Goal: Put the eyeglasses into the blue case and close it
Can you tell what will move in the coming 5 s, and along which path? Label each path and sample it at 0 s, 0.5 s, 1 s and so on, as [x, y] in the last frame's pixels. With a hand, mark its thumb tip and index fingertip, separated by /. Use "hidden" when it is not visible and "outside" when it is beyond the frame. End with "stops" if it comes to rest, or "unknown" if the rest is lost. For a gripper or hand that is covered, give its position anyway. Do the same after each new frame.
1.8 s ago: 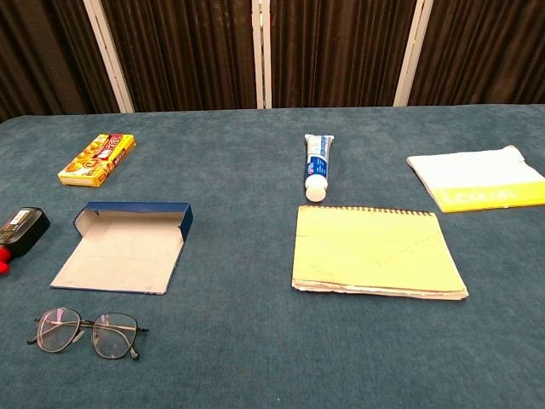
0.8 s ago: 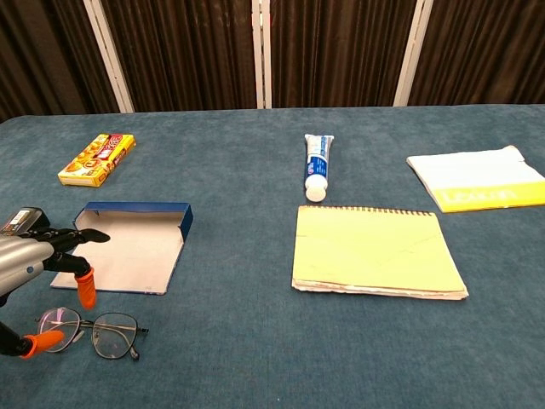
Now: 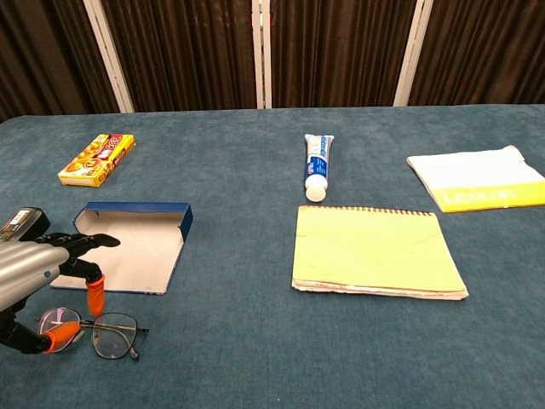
thin-framed eyeglasses: [88, 333] [87, 334] [86, 330] [93, 279] [114, 215] [116, 220] [120, 228] [129, 243] [129, 243] [129, 243] [133, 231]
left robot hand: [78, 326]/[97, 314] [83, 329]/[96, 321] [85, 323]/[88, 318] [88, 277]/[90, 271] [106, 218]/[106, 212] [116, 216]/[116, 212] [116, 229]/[122, 221] [112, 238]/[141, 152] [112, 240]/[141, 153] [132, 249]/[164, 165] [140, 236]/[168, 159]

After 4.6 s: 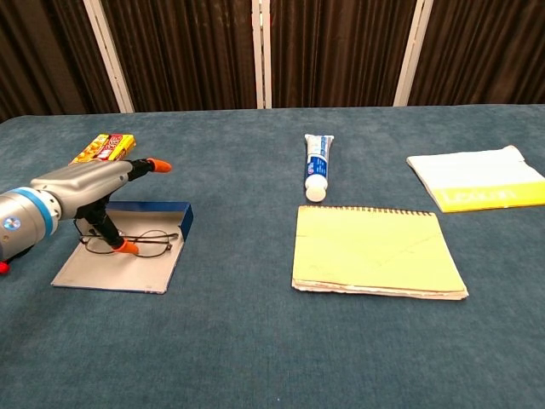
thin-framed eyeglasses: [129, 243] [134, 228] [135, 225] [135, 225] [135, 225] [135, 225] [135, 225] [136, 223] [140, 216] [144, 209] [146, 206]
blue glasses case: [126, 243] [126, 243] [126, 243] [126, 243] [126, 243] [126, 243] [126, 243] [127, 241] [133, 230] [140, 217] [143, 210]
left robot hand: [137, 251]/[169, 168] [141, 233]/[167, 157] [119, 225]/[151, 144] [94, 249]/[130, 188] [92, 281]/[121, 243] [100, 291]/[124, 258] [105, 292]/[128, 258] [107, 289]/[128, 258] [108, 270]/[127, 250] [114, 239]/[131, 230] [123, 217]/[137, 210]

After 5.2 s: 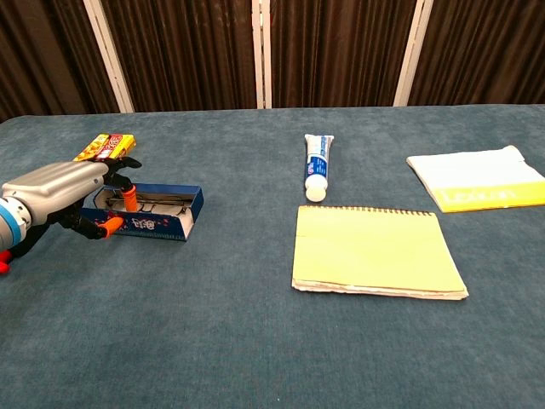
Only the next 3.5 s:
thin-framed eyeglasses: [146, 206] [145, 219] [113, 247] [119, 257] hidden hidden hidden hidden
blue glasses case: [144, 210] [140, 220] [108, 247] [118, 255] [123, 261] stops
left robot hand: [122, 220]/[133, 214] [112, 225]/[118, 220] [65, 239]/[74, 239] [91, 241]/[101, 236] [92, 249]/[134, 178] [85, 281]/[147, 201] [105, 282]/[148, 236] [107, 279]/[135, 244]

